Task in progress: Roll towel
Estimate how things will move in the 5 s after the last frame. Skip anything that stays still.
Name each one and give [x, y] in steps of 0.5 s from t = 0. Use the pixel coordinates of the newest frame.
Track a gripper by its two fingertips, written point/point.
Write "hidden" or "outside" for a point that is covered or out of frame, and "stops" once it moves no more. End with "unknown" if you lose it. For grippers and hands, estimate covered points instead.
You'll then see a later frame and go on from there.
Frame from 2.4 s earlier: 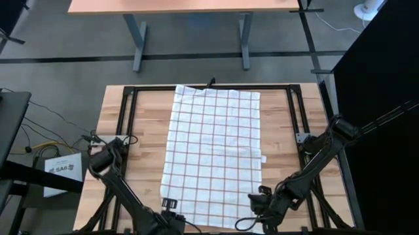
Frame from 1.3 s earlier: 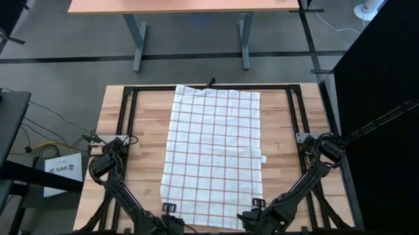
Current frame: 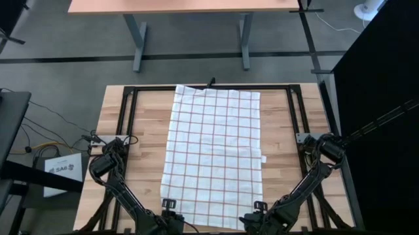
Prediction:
white checkered towel: [213, 157] [213, 157] [213, 158] [214, 158] [215, 158] [216, 158] [216, 158] [217, 160] [218, 164] [219, 165] [220, 157]
robot's left gripper: [174, 218]/[174, 222] [175, 218]/[175, 222] [177, 218]/[176, 221] [175, 221]/[175, 221] [175, 221]/[175, 221] [175, 221]/[175, 221] [175, 220]/[175, 221] [175, 221]/[175, 221] [170, 228]/[170, 228] [168, 222]/[168, 222] [166, 201]/[166, 201]
robot's right gripper: [252, 234]/[252, 226] [250, 233]/[250, 225] [249, 232]/[249, 225] [250, 233]/[250, 228] [254, 224]/[254, 218] [254, 228]/[253, 216] [256, 223]/[256, 214] [256, 221]/[256, 220] [256, 234]/[256, 234] outside [259, 212]/[259, 212]

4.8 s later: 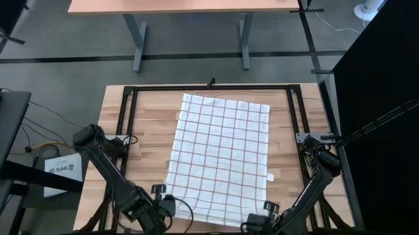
white checkered towel: [219, 163] [221, 148] [221, 143] [221, 139] [221, 135] [221, 132] [221, 129] [221, 128] [221, 129] [216, 133] [212, 141]
robot's left gripper: [166, 215]/[166, 215] [171, 172]/[171, 172] [180, 150]/[180, 150] [186, 125]/[186, 125] [193, 107]/[193, 107] [194, 96]/[194, 96] [197, 88]/[197, 88] [191, 86]/[192, 91] [186, 111]/[186, 116] [176, 131]/[176, 136] [169, 149]/[171, 154]
robot's right gripper: [260, 228]/[260, 227] [252, 191]/[252, 191] [255, 158]/[255, 158] [257, 132]/[257, 132] [259, 121]/[259, 121] [261, 118]/[261, 118] [262, 110]/[263, 110] [259, 109]/[264, 109] [246, 136]/[249, 133] [249, 158]/[251, 154] [253, 169]/[254, 164]

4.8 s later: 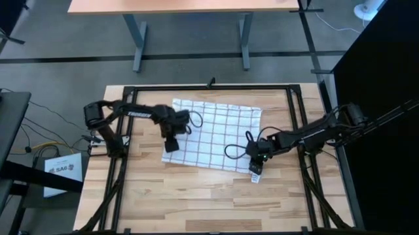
white checkered towel: [212, 136] [212, 148] [212, 150] [212, 150] [212, 150] [212, 150] [213, 151] [214, 159] [215, 167] stops
robot's left gripper: [171, 140]/[172, 145] [168, 158]/[170, 163] [180, 155]/[180, 162] [174, 162]/[173, 168] [174, 177]/[173, 183] [174, 178]/[173, 184] [176, 179]/[176, 179] [170, 190]/[170, 190] [167, 196]/[167, 196] [168, 186]/[168, 186] [169, 181]/[169, 181]
robot's right gripper: [251, 164]/[253, 159] [255, 175]/[256, 170] [257, 179]/[256, 172] [250, 185]/[250, 178] [252, 188]/[251, 181] [253, 188]/[252, 182] [253, 185]/[253, 183] [256, 196]/[256, 196] [260, 209]/[260, 209] [262, 187]/[262, 187] [257, 180]/[257, 180]

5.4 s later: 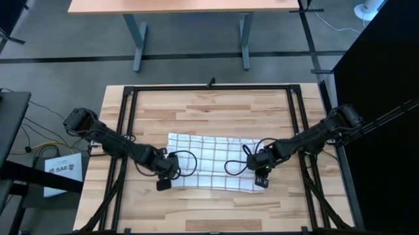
white checkered towel: [215, 163] [214, 163] [214, 163] [214, 163] [214, 163] [214, 163] [215, 166] [217, 171] [218, 171] stops
robot's left gripper: [170, 173]/[170, 174] [171, 164]/[172, 169] [173, 183]/[172, 186] [173, 185]/[172, 188] [174, 185]/[174, 188] [175, 185]/[175, 187] [172, 194]/[172, 194] [171, 189]/[171, 189] [176, 169]/[176, 169] [178, 160]/[178, 160] [177, 157]/[177, 157]
robot's right gripper: [256, 176]/[256, 176] [260, 180]/[259, 176] [256, 197]/[255, 192] [249, 196]/[248, 191] [247, 193]/[246, 188] [248, 194]/[247, 189] [249, 202]/[249, 202] [251, 204]/[251, 204] [250, 187]/[250, 187] [249, 179]/[249, 178] [252, 179]/[253, 177]

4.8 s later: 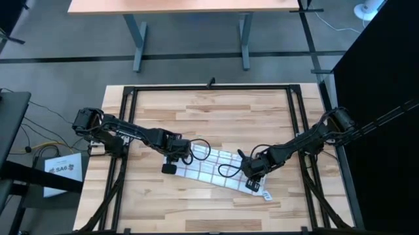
robot's left gripper: [178, 157]/[178, 158] [178, 153]/[178, 154] [179, 162]/[179, 163] [174, 162]/[173, 163] [180, 166]/[180, 168] [181, 175]/[182, 177] [184, 181]/[184, 183] [184, 176]/[184, 177] [183, 176]/[183, 183] [182, 180]/[181, 187] [186, 177]/[185, 184]
robot's right gripper: [250, 179]/[250, 179] [255, 174]/[256, 171] [254, 183]/[254, 180] [262, 185]/[262, 182] [256, 185]/[256, 181] [261, 180]/[261, 177] [262, 171]/[262, 168] [263, 191]/[263, 187] [260, 191]/[260, 180] [257, 187]/[258, 177] [258, 188]/[258, 178]

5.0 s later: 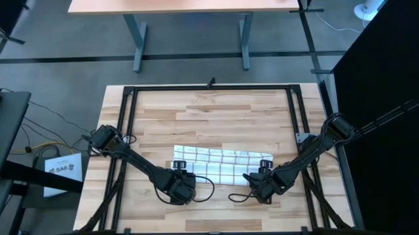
white checkered towel: [223, 167] [222, 168] [222, 178] [223, 179] [225, 169] [227, 159] [228, 155] [229, 153] [229, 150] [222, 164] [223, 175]
robot's left gripper: [186, 177]/[185, 184] [186, 177]/[186, 183] [183, 186]/[183, 186] [180, 189]/[180, 189] [184, 169]/[184, 169] [188, 154]/[188, 154] [198, 133]/[198, 133] [200, 124]/[200, 124] [191, 144]/[191, 144] [182, 172]/[182, 172] [186, 178]/[186, 178]
robot's right gripper: [258, 188]/[258, 178] [258, 186]/[259, 178] [260, 193]/[260, 192] [262, 206]/[262, 205] [262, 190]/[262, 190] [266, 175]/[266, 174] [270, 166]/[271, 166] [270, 160]/[270, 160] [265, 165]/[265, 165] [260, 174]/[260, 173] [259, 183]/[259, 183]

